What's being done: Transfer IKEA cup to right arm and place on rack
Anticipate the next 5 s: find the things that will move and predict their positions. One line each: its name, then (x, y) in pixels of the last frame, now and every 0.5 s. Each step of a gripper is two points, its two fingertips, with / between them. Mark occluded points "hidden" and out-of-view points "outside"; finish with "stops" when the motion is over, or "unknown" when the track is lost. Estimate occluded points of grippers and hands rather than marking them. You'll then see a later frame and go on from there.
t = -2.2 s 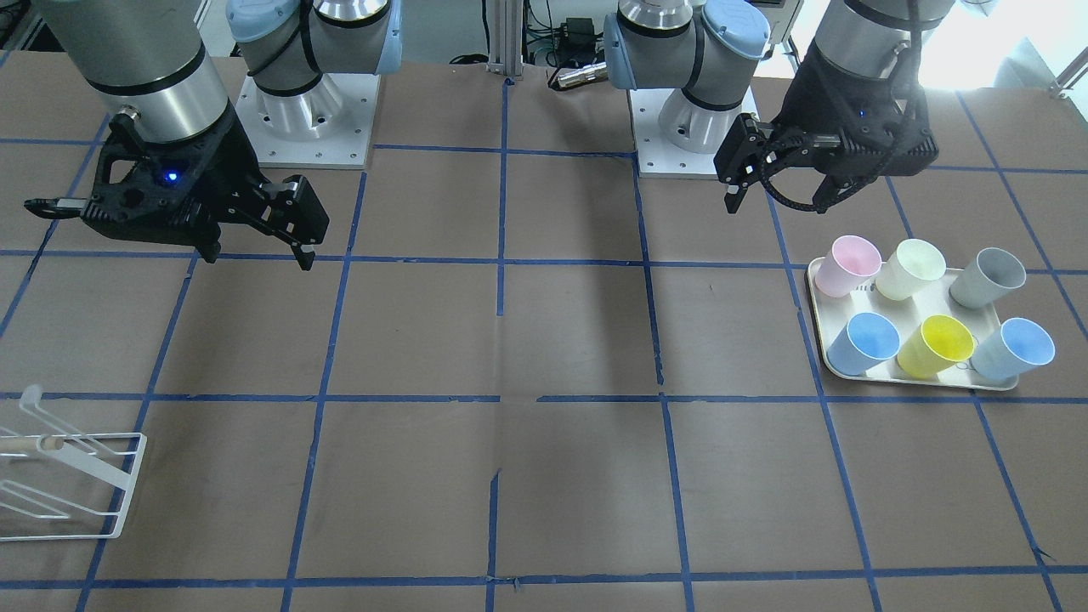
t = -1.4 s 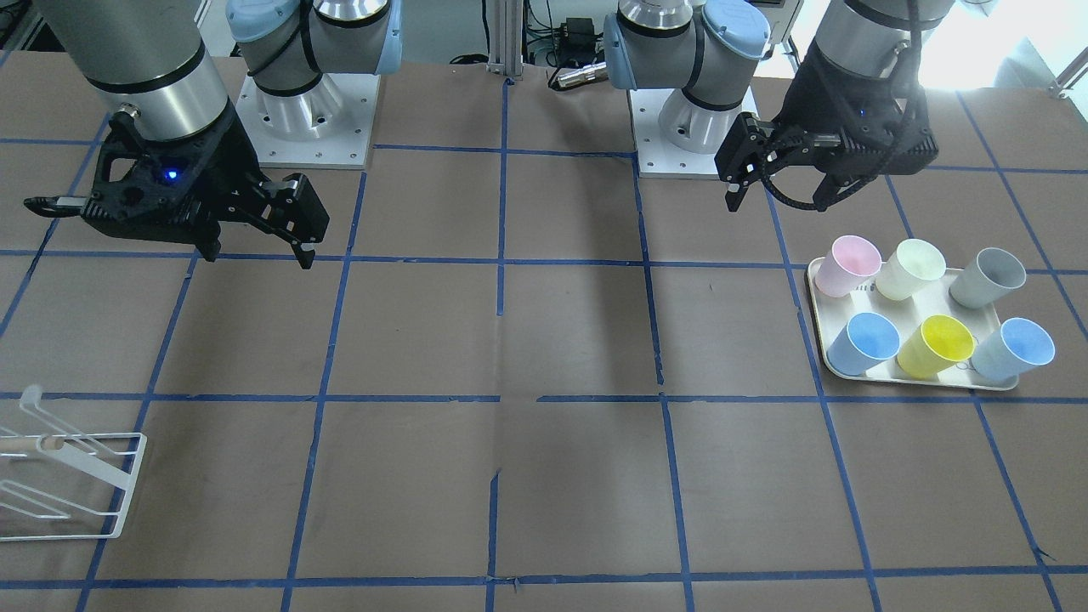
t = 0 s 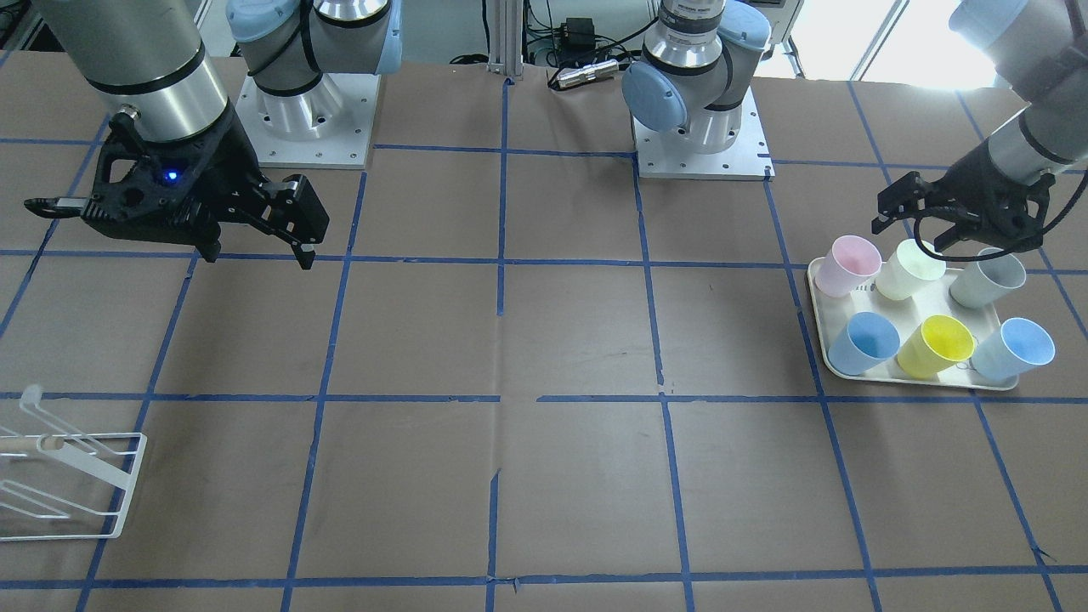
pink plastic cup: (847, 265) (847, 265) (847, 265) (847, 265) (845, 265) (844, 265) (840, 259) (832, 243) (824, 228) (771, 211) (648, 191)
robot's left gripper: (930, 246)/(872, 230) (914, 274)/(858, 249) (904, 285)/(853, 253) (897, 289)/(849, 257) (890, 288)/(848, 260) (885, 286)/(849, 262) (877, 283)/(856, 268) (876, 272)/(874, 271) (894, 243)/(892, 243) (805, 229)/(804, 228) (676, 210)/(676, 209)
robot's right gripper: (305, 261)/(220, 255) (305, 261)/(219, 255) (305, 261)/(219, 255) (305, 261)/(219, 254) (304, 261)/(219, 254) (305, 261)/(219, 254) (305, 261)/(219, 255) (305, 261)/(219, 255) (303, 260)/(218, 254) (307, 260)/(224, 255) (280, 248)/(205, 245)

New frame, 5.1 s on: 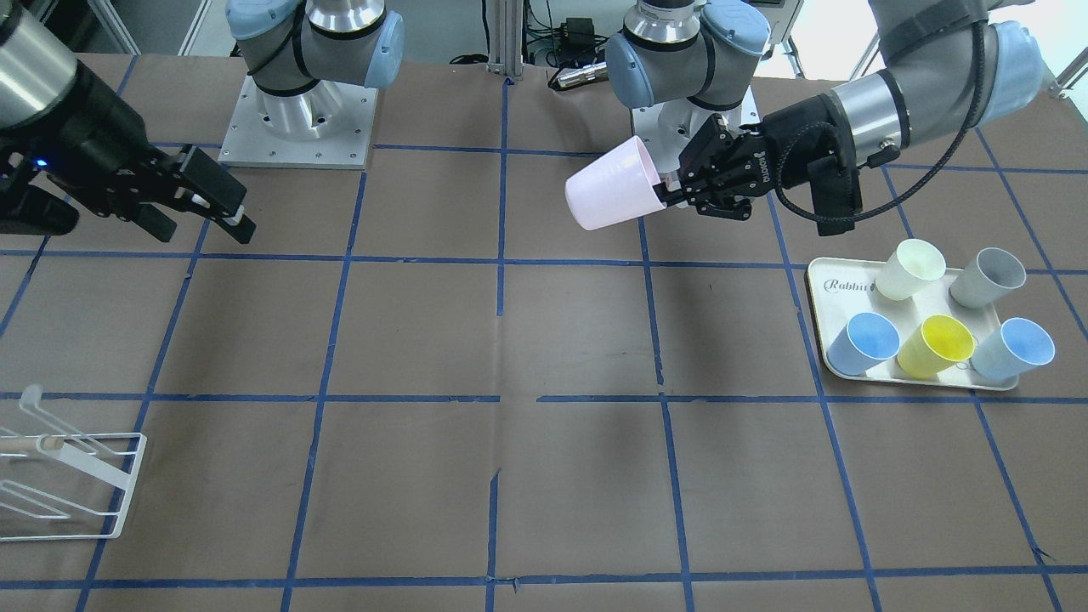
pink plastic cup: (614, 185) (547, 149) (481, 112) (452, 101) (437, 97) (437, 100) (437, 102) (437, 102) (437, 102) (391, 132) (343, 164)
robot's left gripper: (645, 204)/(645, 202) (544, 163)/(544, 162) (493, 136)/(493, 134) (468, 132)/(469, 130) (456, 128)/(456, 127) (455, 132)/(456, 130) (455, 132)/(455, 130) (455, 132)/(455, 130) (454, 139)/(456, 126) (480, 169)/(493, 109) (590, 226)/(591, 178)
robot's right gripper: (251, 236)/(179, 234) (215, 196)/(165, 202) (251, 159)/(242, 168) (260, 158)/(278, 129) (319, 167)/(332, 110) (380, 148)/(372, 91) (406, 136)/(392, 81) (424, 128)/(410, 81) (429, 125)/(418, 86) (408, 136)/(399, 98) (339, 172)/(331, 138)

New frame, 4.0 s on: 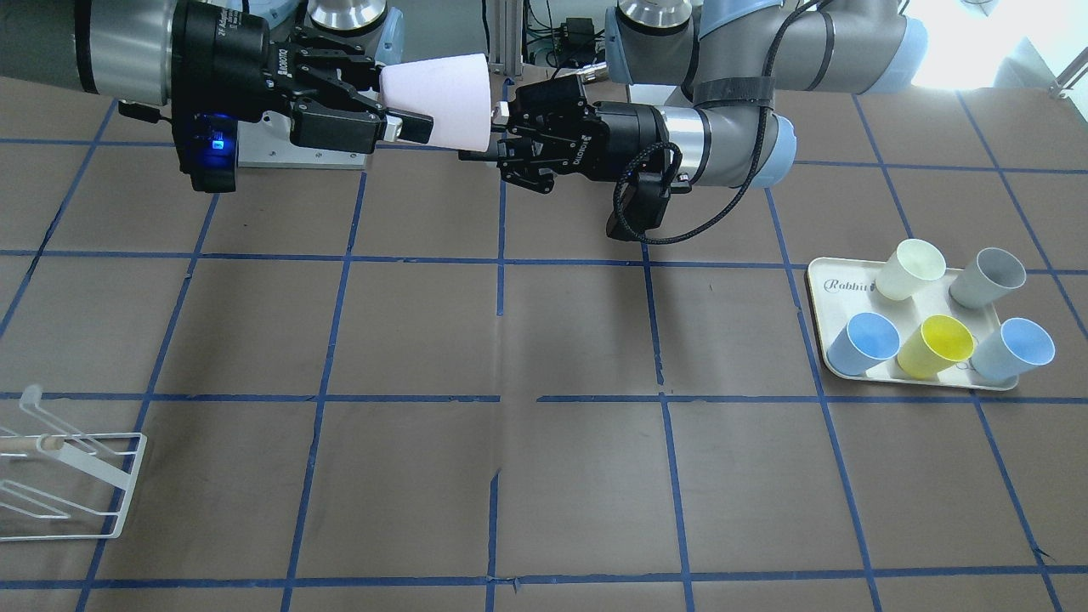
pink plastic cup: (437, 102) (389, 134) (340, 166) (268, 199) (171, 234) (74, 281) (42, 318) (34, 352) (26, 385) (32, 401) (45, 409)
robot's left gripper: (454, 140)/(456, 124) (484, 172)/(498, 109) (596, 228)/(596, 182) (675, 250)/(641, 221) (759, 249)/(699, 234) (777, 232)/(701, 222) (777, 233)/(699, 225) (784, 231)/(705, 223) (794, 227)/(714, 223) (799, 209)/(719, 206) (804, 206)/(722, 203)
robot's right gripper: (429, 125)/(417, 86) (406, 137)/(397, 99) (335, 174)/(328, 141) (270, 215)/(245, 191) (183, 238)/(138, 222) (83, 277)/(27, 268) (10, 340)/outside outside (15, 393)/outside (35, 402)/outside (34, 401)/outside

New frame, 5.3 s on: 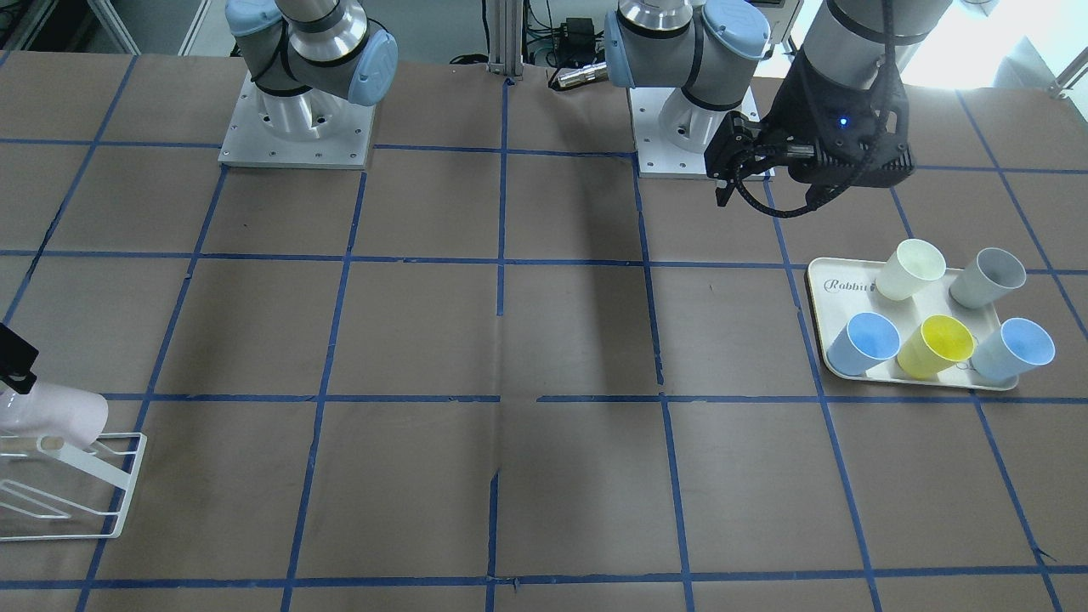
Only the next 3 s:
robot's right gripper: (26, 386)/outside (41, 323)/outside (122, 264)/(35, 255) (215, 230)/(128, 219) (267, 217)/(178, 207) (286, 217)/(198, 207) (288, 215)/(199, 205)

